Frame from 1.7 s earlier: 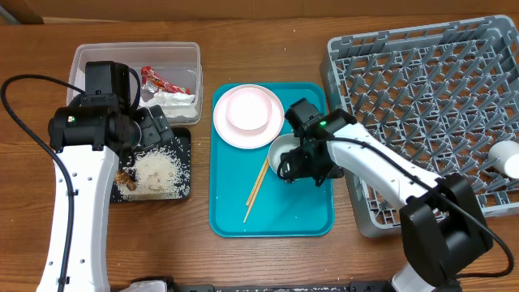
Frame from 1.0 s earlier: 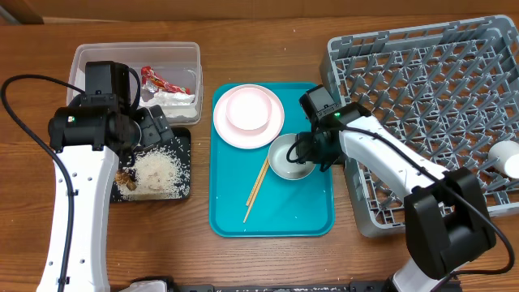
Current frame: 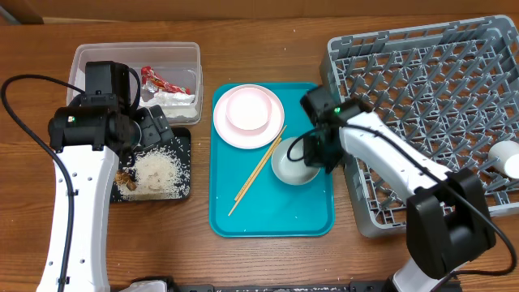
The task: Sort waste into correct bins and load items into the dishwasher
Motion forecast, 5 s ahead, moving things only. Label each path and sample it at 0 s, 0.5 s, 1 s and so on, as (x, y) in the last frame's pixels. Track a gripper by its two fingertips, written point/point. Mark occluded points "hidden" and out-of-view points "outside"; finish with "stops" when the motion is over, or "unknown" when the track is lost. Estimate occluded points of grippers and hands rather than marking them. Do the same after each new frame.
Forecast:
white bowl: (295, 161) (384, 92) (472, 24) (497, 34) (506, 65) (490, 82) (481, 88) stops
robot's right gripper: (321, 161)/(321, 161) (385, 75)/(386, 75) outside outside outside (477, 82)/(500, 84) (378, 80)/(412, 86) (280, 141)/(313, 146) (258, 160)/(288, 164) (265, 167)/(293, 171) (240, 149)/(270, 151)

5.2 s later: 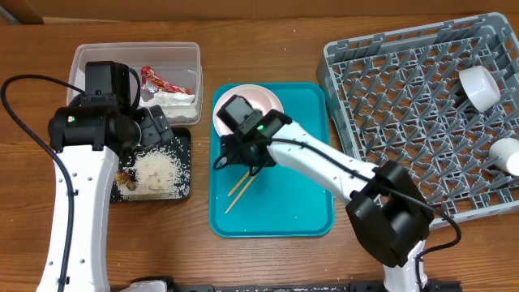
wooden chopstick: (255, 177) (255, 177) (271, 182) (288, 187) (289, 187) (290, 187) (295, 180) (299, 172) (317, 161) (375, 145) (369, 161)
wooden chopstick: (258, 161) (258, 161) (272, 165) (285, 170) stops
robot's right gripper: (226, 158)/(256, 158) (215, 178)/(243, 174) (242, 193)/(275, 187) (258, 167)/(293, 162) (287, 160)/(314, 163) (294, 174)/(314, 178) (300, 178)/(308, 179) (299, 178)/(299, 178) (316, 130)/(316, 130) (374, 130)/(374, 130) (353, 144)/(368, 140)

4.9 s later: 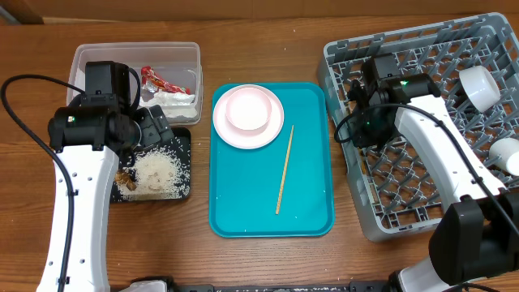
wooden chopstick: (285, 170) (285, 170) (285, 170) (285, 170) (285, 170) (287, 171) (290, 173) (303, 166) (354, 122) (363, 144) (363, 152)
robot's right gripper: (357, 143)/(367, 140) (334, 145)/(349, 143) (345, 143)/(361, 143) (338, 151)/(353, 152) (339, 132)/(359, 132) (282, 153)/(304, 150) (284, 178)/(299, 177) (299, 179)/(300, 179) (357, 129)/(357, 129) (362, 150)/(368, 149) (319, 92)/(339, 87)

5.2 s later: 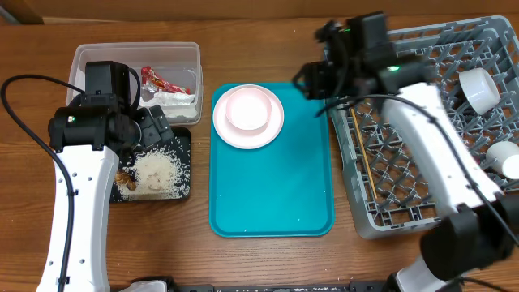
small pink bowl: (248, 109) (248, 109) (250, 110) (296, 96) (379, 50) (396, 62) (413, 74) (423, 81) hidden hidden (419, 91)
pink plate: (248, 117) (248, 117) (248, 117) (252, 119) (252, 119) (252, 119) (252, 119) (252, 119) (252, 119) (252, 119) (255, 126)
robot's right gripper: (292, 86)/(311, 82) (262, 120)/(279, 118) (268, 123)/(275, 123) (311, 97)/(312, 97) (447, 55)/(447, 55) (500, 67)/(500, 67) (453, 91)/(453, 91) (409, 101)/(424, 103) (323, 77)/(341, 80) (280, 121)/(297, 120) (290, 132)/(290, 132)

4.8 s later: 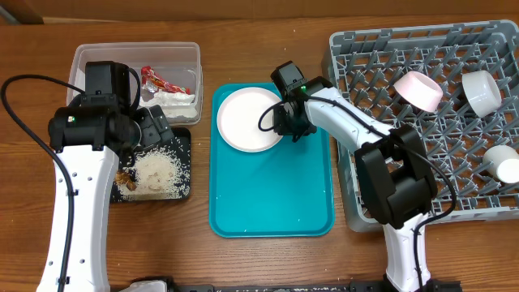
pink plate: (252, 119) (271, 115) (342, 48) (397, 68) (389, 77) (384, 82) stops
robot's left gripper: (119, 150)/(162, 130) (119, 150)/(162, 130) (119, 150)/(162, 130) (119, 150)/(162, 130) (119, 150)/(162, 130) (119, 150)/(162, 130) (119, 148)/(162, 128) (127, 176)/(170, 157) (134, 198)/(180, 185) (127, 204)/(173, 188) (127, 206)/(173, 190)
robot's right gripper: (287, 131)/(294, 131) (306, 125)/(306, 125) (410, 42)/(410, 42) (428, 76)/(428, 76) (394, 89)/(406, 91) (357, 95)/(378, 103) (380, 108)/(408, 118) (383, 115)/(413, 120) (378, 163)/(424, 163) (378, 165)/(425, 164) (373, 166)/(420, 164)

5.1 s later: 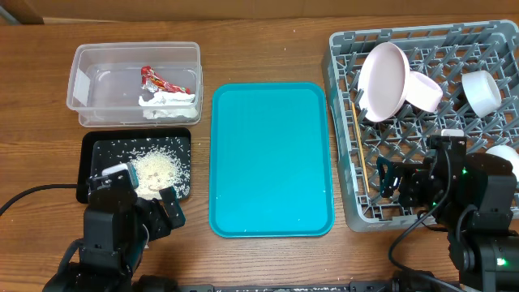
robot's left gripper: (127, 206)/(173, 190) (127, 207)/(173, 191) (127, 207)/(173, 191) (127, 207)/(173, 191) (127, 207)/(173, 191) (127, 207)/(173, 191) (127, 207)/(173, 191) (121, 211)/(168, 194) (128, 184)/(168, 171) (145, 171)/(186, 169) (147, 172)/(189, 172)
robot's right gripper: (373, 166)/(420, 164) (371, 179)/(417, 175) (374, 168)/(424, 158) (377, 164)/(425, 161) (375, 168)/(421, 166) stops

